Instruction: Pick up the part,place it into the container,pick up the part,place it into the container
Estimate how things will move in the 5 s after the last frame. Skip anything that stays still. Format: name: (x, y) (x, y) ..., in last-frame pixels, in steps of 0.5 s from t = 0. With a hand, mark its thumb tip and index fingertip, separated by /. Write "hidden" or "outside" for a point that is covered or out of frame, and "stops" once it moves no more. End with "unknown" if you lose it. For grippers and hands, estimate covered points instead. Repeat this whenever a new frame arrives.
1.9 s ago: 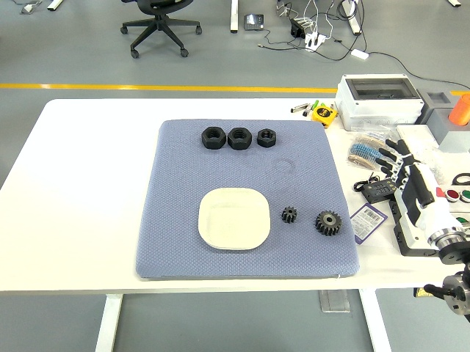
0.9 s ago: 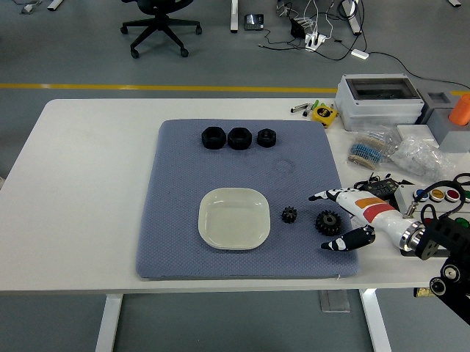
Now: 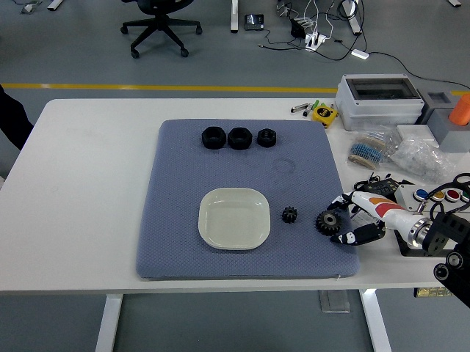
large black gear: (328, 223) (328, 223) (328, 222) (324, 220) (318, 221) (318, 221) (319, 221) (319, 221) (318, 220) stops
white and black robot hand: (331, 239)/(328, 208) (327, 238)/(324, 209) (325, 235)/(325, 209) (319, 228)/(325, 207) (314, 218)/(328, 210) (312, 223)/(312, 188) (318, 234)/(316, 191) (319, 236)/(319, 194) (317, 235)/(319, 204) stops
human hand with bracelet on the left: outside outside outside outside outside outside (62, 81)/(58, 86) (108, 80)/(103, 86) (173, 59)/(167, 65) (192, 25)/(188, 29) outside

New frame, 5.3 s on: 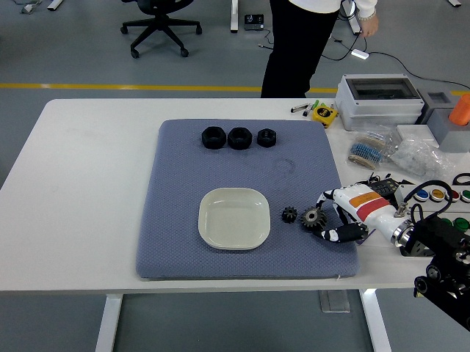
large black gear: (314, 219) (313, 209) (290, 196) (257, 194) (243, 195) (246, 196) stops
white and black robot hand: (314, 232)/(317, 206) (313, 222)/(317, 196) (292, 211)/(294, 183) (259, 209)/(260, 181) (241, 211)/(240, 170) (251, 208)/(253, 157) (277, 207)/(283, 164) (282, 223)/(286, 184) (280, 232)/(282, 195) (281, 233)/(287, 201) (283, 232)/(292, 206)
human hand with bracelet on the left: outside (308, 15)/(302, 23) outside (213, 21)/(209, 24) (202, 19)/(199, 23) (177, 26)/(175, 30) (149, 44)/(148, 50) (141, 50)/(140, 55) (147, 48)/(144, 53) (145, 50)/(143, 56) (146, 54)/(143, 60)
human hand with watch on the right: outside outside (405, 4)/(410, 7) (351, 17)/(356, 22) (298, 45)/(303, 50) (266, 73)/(271, 78) (241, 85)/(247, 91) (224, 122)/(225, 129) (219, 183)/(206, 181) (196, 160)/(184, 155) (177, 100)/(176, 102)

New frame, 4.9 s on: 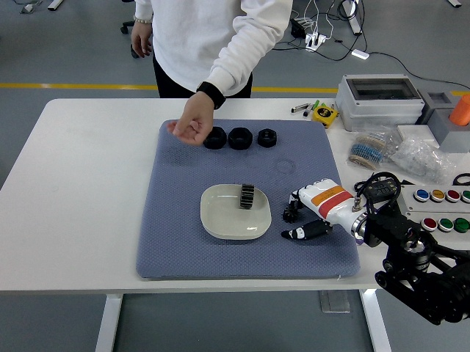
white and black robot hand: (282, 234)/(291, 206) (287, 227)/(294, 208) (288, 224)/(296, 208) (288, 223)/(298, 207) (292, 221)/(303, 205) (288, 218)/(296, 203) (284, 225)/(290, 206) (281, 226)/(289, 207) (280, 224)/(292, 209) (280, 218)/(297, 208) (277, 209)/(295, 200)
human hand with bracelet on the left: (146, 51)/(143, 57) (131, 62)/(128, 68) (117, 68)/(114, 74) (119, 68)/(116, 74) (135, 64)/(131, 69) (152, 69)/(147, 74) (156, 68)/(152, 74) (157, 69)/(153, 75) stops
human hand with watch on the right: (176, 133)/(169, 128) (209, 74)/(215, 80) (234, 72)/(240, 75) (237, 79)/(243, 84) (284, 138)/(307, 156) (281, 142)/(306, 158) (281, 142)/(306, 158) (281, 142)/(305, 158) (281, 142)/(305, 157) (281, 140)/(305, 156) (277, 124)/(290, 138)

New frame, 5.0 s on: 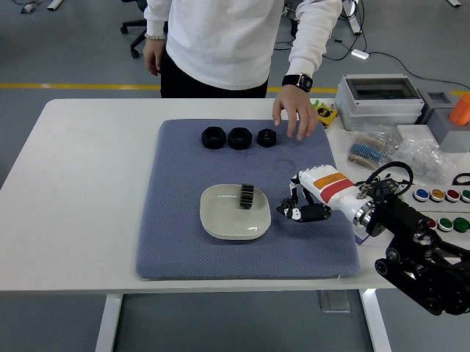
small black gear: (288, 205) (257, 197) (242, 212) (253, 222) stops
white and black robot hand: (277, 208)/(295, 199) (248, 202)/(262, 190) (233, 213)/(244, 197) (245, 210)/(249, 176) (286, 176)/(291, 156) (382, 145)/(366, 138) (420, 157)/(398, 153) (419, 161)/(396, 161) (419, 164)/(396, 167) (402, 166)/(377, 168) (387, 170)/(359, 175)
human hand with bracelet on the left: (159, 70)/(156, 76) (145, 61)/(143, 66) outside outside outside outside outside outside outside outside outside

